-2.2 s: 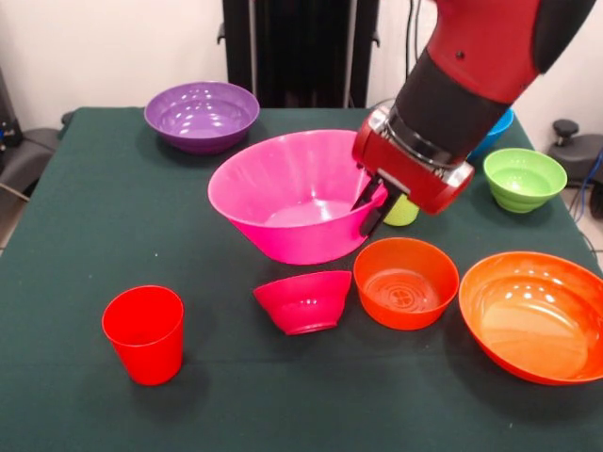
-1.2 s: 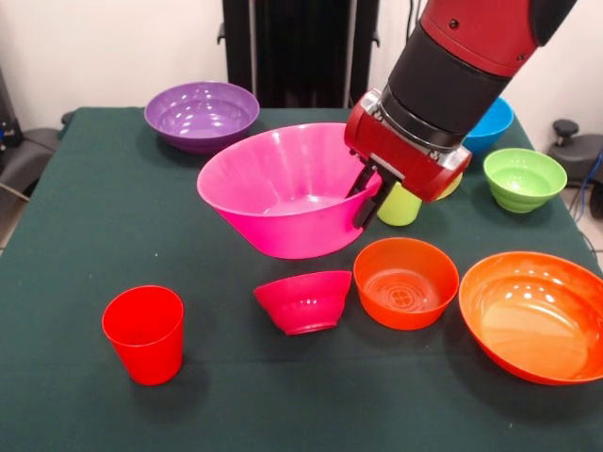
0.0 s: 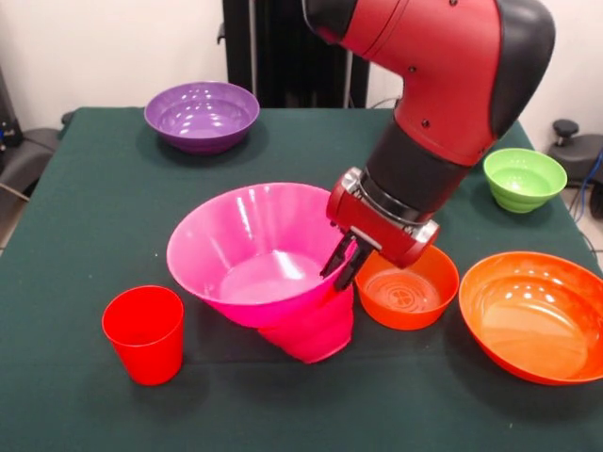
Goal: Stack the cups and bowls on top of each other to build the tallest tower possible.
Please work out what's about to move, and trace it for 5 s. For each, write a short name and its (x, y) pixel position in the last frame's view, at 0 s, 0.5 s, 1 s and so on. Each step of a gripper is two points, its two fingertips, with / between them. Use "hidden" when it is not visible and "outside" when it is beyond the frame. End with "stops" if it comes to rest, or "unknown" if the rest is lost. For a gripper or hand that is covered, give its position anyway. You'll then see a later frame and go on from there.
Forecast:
large pink bowl: (263, 254) (273, 253) (276, 250) (288, 241) (298, 234) (296, 224) (277, 203) (243, 169) (204, 157) (177, 153) (181, 167)
gripper: (333, 284)/(333, 284) (336, 290)/(336, 290) (340, 284)/(340, 284) (347, 271)/(347, 271) (359, 260)/(359, 260) (358, 252)/(358, 252) (340, 235)/(340, 235) (298, 200)/(298, 200) (248, 177)/(248, 177) (230, 179)/(230, 179) (234, 181)/(226, 175)

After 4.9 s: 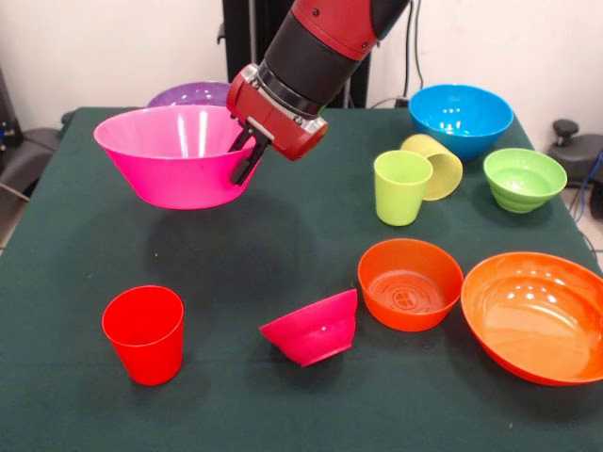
large pink bowl: (178, 153) (192, 213) stops
gripper: (230, 178)/(230, 178) (237, 189)/(209, 166) (232, 193)/(205, 170) (258, 209)/(230, 187) (288, 210)/(260, 192) (291, 210)/(264, 194) (306, 233)/(276, 221) (345, 249)/(311, 241) (356, 262)/(323, 254) (368, 281)/(338, 273) (366, 297)/(337, 289)

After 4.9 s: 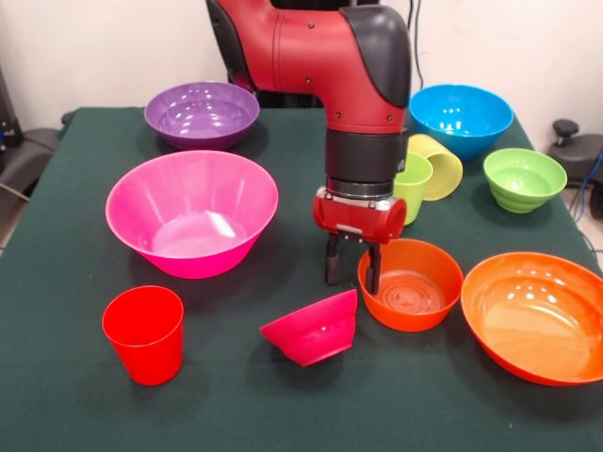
small pink bowl: (314, 329) (314, 329) (314, 329) (314, 329) (302, 341) (277, 359) (267, 372) stops
gripper: (367, 292)/(337, 284) (366, 299)/(336, 291) (368, 299)/(337, 292) (370, 303)/(339, 297) (365, 303)/(333, 299) (356, 301)/(321, 299) (352, 305)/(318, 305) (359, 305)/(325, 307) (343, 291)/(307, 293) (324, 274)/(288, 274) (323, 278)/(289, 277)

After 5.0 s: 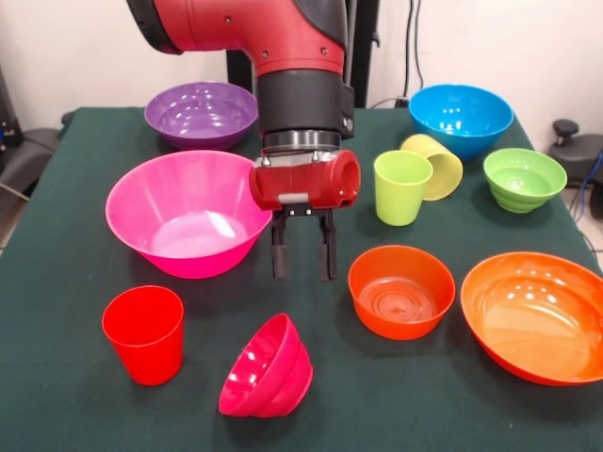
gripper: (323, 278)/(289, 277) (314, 293)/(281, 290) (287, 297)/(256, 292) (279, 293)/(247, 288) (245, 276)/(211, 274) (255, 279)/(220, 281) (321, 287)/(284, 294) (383, 298)/(344, 305) (393, 299)/(354, 305) (346, 299)/(309, 303) (296, 304)/(264, 305)

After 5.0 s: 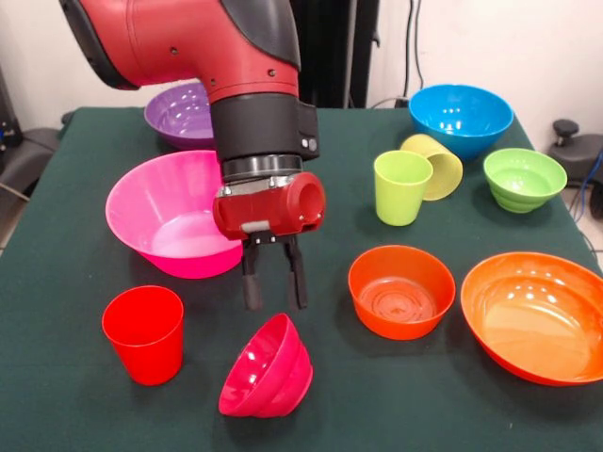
small pink bowl: (267, 370) (267, 370) (278, 360) (286, 318) (269, 348) (241, 360) (239, 361) (250, 362) (264, 364) (273, 368) (277, 370)
gripper: (295, 306)/(263, 307) (301, 316)/(269, 316) (320, 324)/(289, 322) (333, 342)/(301, 340) (321, 346)/(289, 343) (298, 334)/(265, 330) (276, 307)/(242, 302) (250, 301)/(250, 301) (249, 302)/(249, 302) (252, 305)/(252, 305) (256, 301)/(256, 301)

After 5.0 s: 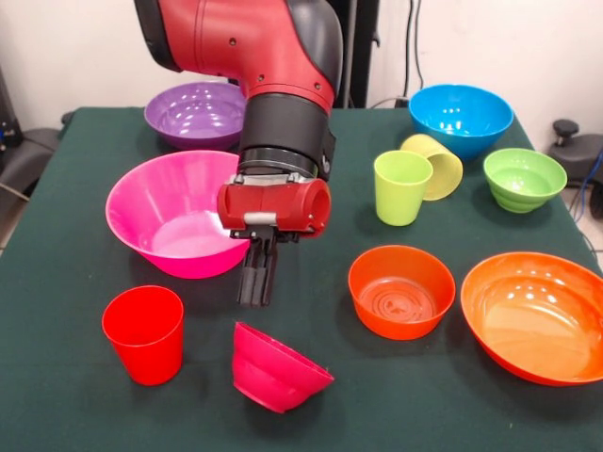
gripper: (255, 302)/(255, 302) (256, 297)/(256, 297) (272, 298)/(272, 298) (264, 285)/(264, 285) (261, 282)/(261, 282) (249, 265)/(249, 265) (256, 256)/(256, 256) (255, 271)/(255, 271) (270, 279)/(270, 279) (280, 290)/(280, 290) (285, 301)/(276, 299)

